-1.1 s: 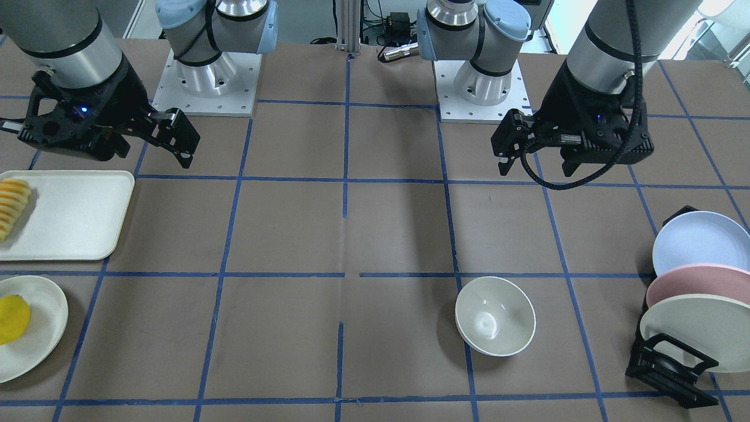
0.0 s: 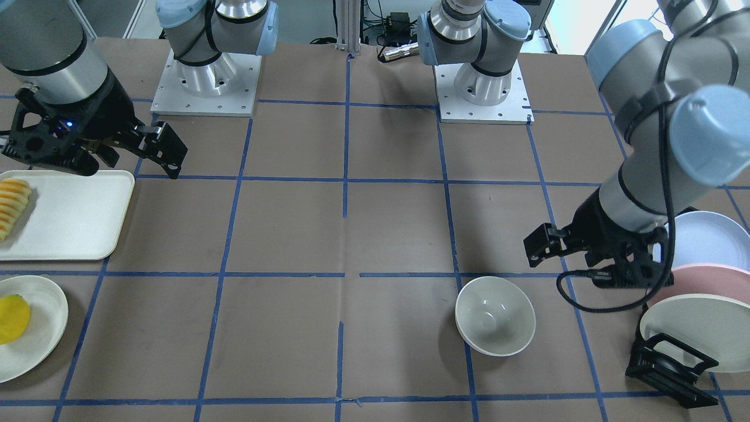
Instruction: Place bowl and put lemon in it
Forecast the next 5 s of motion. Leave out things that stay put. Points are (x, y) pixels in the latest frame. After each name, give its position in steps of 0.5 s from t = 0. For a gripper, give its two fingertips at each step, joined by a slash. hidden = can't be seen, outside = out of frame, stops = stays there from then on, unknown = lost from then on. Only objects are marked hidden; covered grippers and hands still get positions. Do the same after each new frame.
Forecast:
white bowl: (495, 316) (495, 316) (497, 317) (500, 317) (501, 317) (486, 311) (437, 297) (389, 282) (349, 271) (339, 271) (340, 271)
yellow lemon: (9, 319) (9, 319) (9, 319) (9, 319) (9, 319) (9, 317) (6, 309) (4, 300) (11, 289) (53, 268) (134, 261)
robot's left gripper: (585, 258)/(532, 258) (572, 311)/(524, 311) (557, 320)/(514, 320) (535, 322)/(509, 322) (530, 322)/(530, 322) (523, 312)/(523, 312) (462, 291)/(462, 291) (398, 276)/(398, 276) (382, 272)/(382, 272) (372, 271)/(372, 271) (403, 273)/(371, 274)
robot's right gripper: (176, 175)/(120, 164) (105, 230)/(52, 217) (45, 273)/outside (26, 300)/outside (18, 314)/outside (22, 319)/outside (31, 321)/outside (21, 319)/outside (22, 294)/outside (73, 273)/(36, 268) (158, 257)/(120, 252)

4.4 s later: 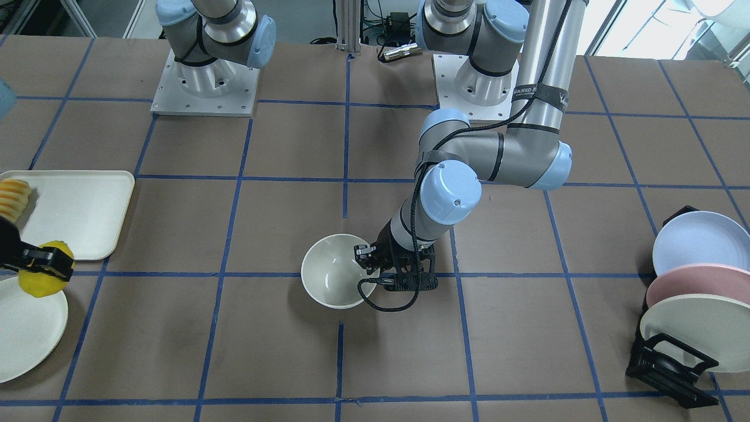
yellow lemon: (45, 268) (125, 262) (206, 256) (260, 258) (306, 264) (341, 269) (343, 276) stops
robot's left gripper: (372, 271)/(372, 271) (396, 274)/(365, 274) (478, 244)/(438, 245) (542, 184)/(494, 185) (542, 168)/(491, 165) (541, 172)/(491, 169) (542, 172)/(492, 170) (548, 172)/(497, 169) (549, 170)/(498, 167) stops
robot's right gripper: (65, 275)/(28, 271) (148, 258)/(111, 253) (226, 251)/(191, 245) (299, 261)/(265, 256) (343, 265)/(312, 261) (356, 260)/(326, 257) (358, 271)/(329, 268) (359, 272)/(317, 268) (332, 260)/(283, 253) (242, 228)/(187, 215) (209, 182)/(150, 174)

